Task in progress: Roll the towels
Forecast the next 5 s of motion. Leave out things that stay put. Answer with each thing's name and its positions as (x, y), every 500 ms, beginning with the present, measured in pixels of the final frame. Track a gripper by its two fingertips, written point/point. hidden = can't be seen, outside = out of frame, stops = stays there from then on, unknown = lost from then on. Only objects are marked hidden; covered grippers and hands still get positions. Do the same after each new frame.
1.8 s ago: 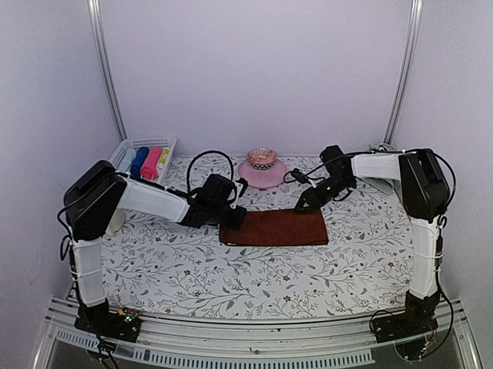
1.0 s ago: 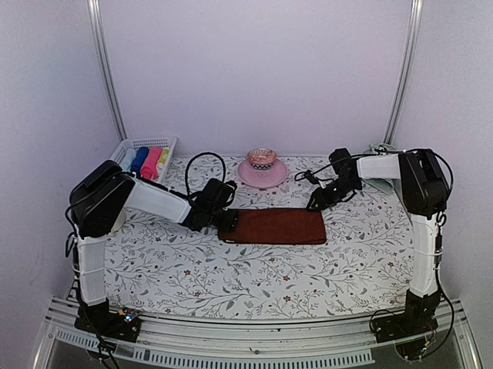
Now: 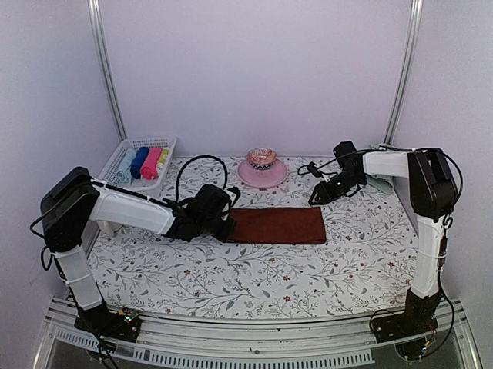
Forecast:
dark red towel: (272, 226) (272, 226) (270, 226) (262, 224) (259, 223) (255, 227) (253, 238) (253, 244) stops
robot's left gripper: (229, 223)/(229, 223) (225, 238)/(225, 238) (216, 232)/(221, 234) (194, 212)/(209, 218) (184, 191)/(210, 200) (178, 199)/(205, 209) (170, 205)/(197, 216) (174, 211)/(200, 223) (183, 216)/(208, 229) stops
robot's right gripper: (310, 203)/(316, 201) (310, 210)/(316, 208) (312, 210)/(322, 205) (307, 209)/(319, 190) (298, 238)/(301, 210) (299, 247)/(297, 219) (252, 285)/(243, 254) (249, 184)/(260, 168) (246, 209)/(257, 199) (247, 208)/(253, 203) (258, 202)/(258, 202)

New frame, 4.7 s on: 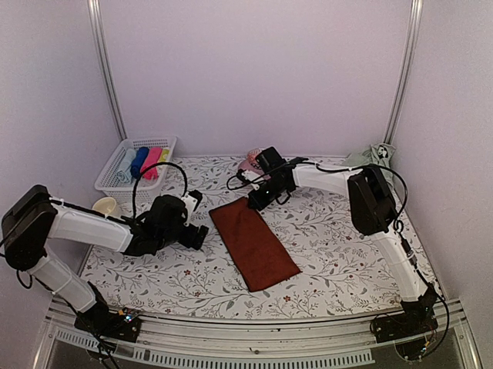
dark red towel: (253, 244) (257, 239) (260, 235) (262, 233) (262, 233) (262, 233) (262, 232) stops
robot's left gripper: (182, 216)/(207, 230) (184, 216)/(209, 231) (202, 220)/(223, 241) (225, 239)/(233, 271) (243, 256)/(242, 281) (245, 271)/(245, 272) (245, 264)/(245, 264) (244, 263)/(244, 263) (244, 263)/(244, 263) (243, 254)/(244, 279) (244, 256)/(246, 278)
robot's right gripper: (250, 206)/(251, 205) (265, 201)/(265, 201) (278, 200)/(283, 198) (290, 189)/(306, 172) (298, 198)/(308, 173) (306, 237)/(306, 206) (306, 269)/(295, 237) (290, 282)/(280, 259) (281, 270)/(279, 263) (280, 262)/(280, 261) (285, 259)/(284, 258)

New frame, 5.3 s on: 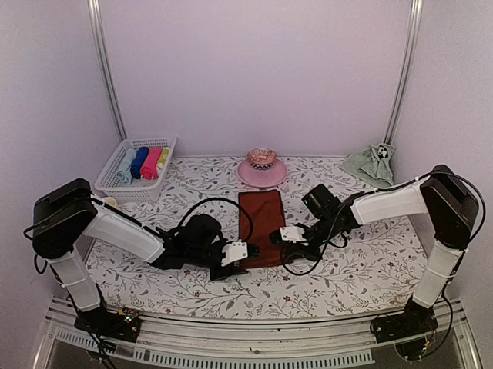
robot's left gripper: (245, 260)/(246, 272) (246, 260)/(247, 270) (248, 260)/(248, 260) (247, 257)/(247, 257) (246, 255)/(246, 255) (247, 254)/(247, 254) (240, 247)/(244, 257) (241, 239)/(246, 264) (251, 247)/(252, 267) (256, 255)/(255, 261) (254, 259)/(254, 260)
robot's right gripper: (285, 258)/(285, 257) (288, 255)/(287, 252) (288, 256)/(287, 250) (289, 246)/(289, 243) (289, 246)/(289, 245) (290, 244)/(290, 243) (291, 244)/(291, 244) (290, 244)/(290, 243) (291, 243)/(291, 243) (291, 243)/(291, 242) (291, 245)/(292, 239)

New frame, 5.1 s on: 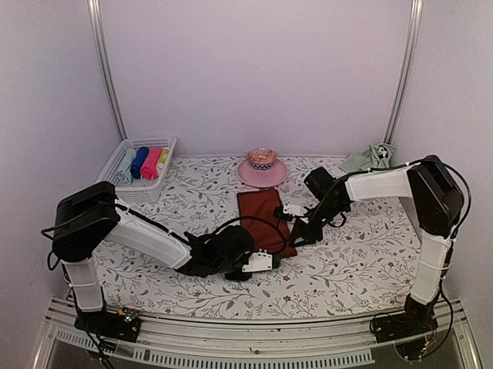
robot's left gripper: (254, 259)/(254, 260) (253, 260)/(253, 261) (253, 262)/(253, 262) (252, 262)/(252, 263) (249, 256)/(250, 266) (242, 242)/(245, 258) (248, 256)/(247, 271) (249, 258)/(247, 273) (254, 257)/(253, 272) (253, 257)/(252, 269) (253, 254)/(253, 263)
robot's right gripper: (292, 245)/(292, 238) (307, 258)/(301, 236) (293, 271)/(285, 249) (283, 262)/(280, 251) (279, 256)/(278, 255) (283, 259)/(282, 258) stops

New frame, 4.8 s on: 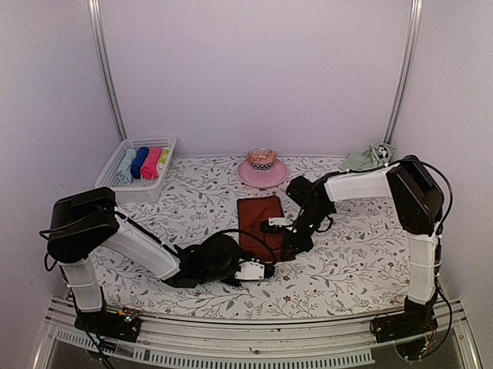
robot's left gripper: (252, 255)/(252, 265) (253, 257)/(253, 257) (252, 256)/(252, 257) (252, 256)/(252, 257) (252, 258)/(252, 258) (253, 258)/(253, 258) (251, 258)/(252, 259) (251, 255)/(252, 260) (239, 244)/(242, 266) (248, 249)/(248, 272) (251, 260)/(249, 280)
robot's right gripper: (283, 258)/(283, 256) (283, 260)/(283, 255) (294, 247)/(291, 233) (293, 263)/(288, 245) (286, 262)/(280, 245) (286, 265)/(282, 250) (284, 262)/(281, 250) (280, 253)/(279, 251) (279, 253)/(279, 251) (279, 257)/(279, 256) (284, 262)/(284, 261)

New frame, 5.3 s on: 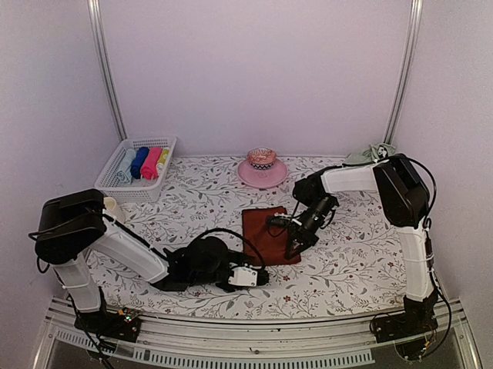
dark red towel: (270, 237) (270, 236) (271, 236) (271, 235) (269, 235) (267, 234) (266, 234) (264, 234) (264, 237) (265, 242) (265, 246)
robot's left gripper: (253, 259)/(252, 275) (255, 257)/(254, 269) (257, 263)/(257, 265) (258, 260)/(259, 262) (257, 256)/(257, 258) (257, 256)/(258, 257) (256, 253)/(257, 259) (238, 235)/(243, 255) (245, 252)/(245, 276) (251, 261)/(249, 281) (252, 262)/(251, 270)
robot's right gripper: (287, 258)/(287, 257) (287, 258)/(287, 257) (288, 257)/(287, 254) (298, 248)/(295, 237) (293, 260)/(288, 245) (287, 260)/(283, 247) (280, 253)/(279, 247) (275, 252)/(275, 248) (274, 266)/(273, 264) stops

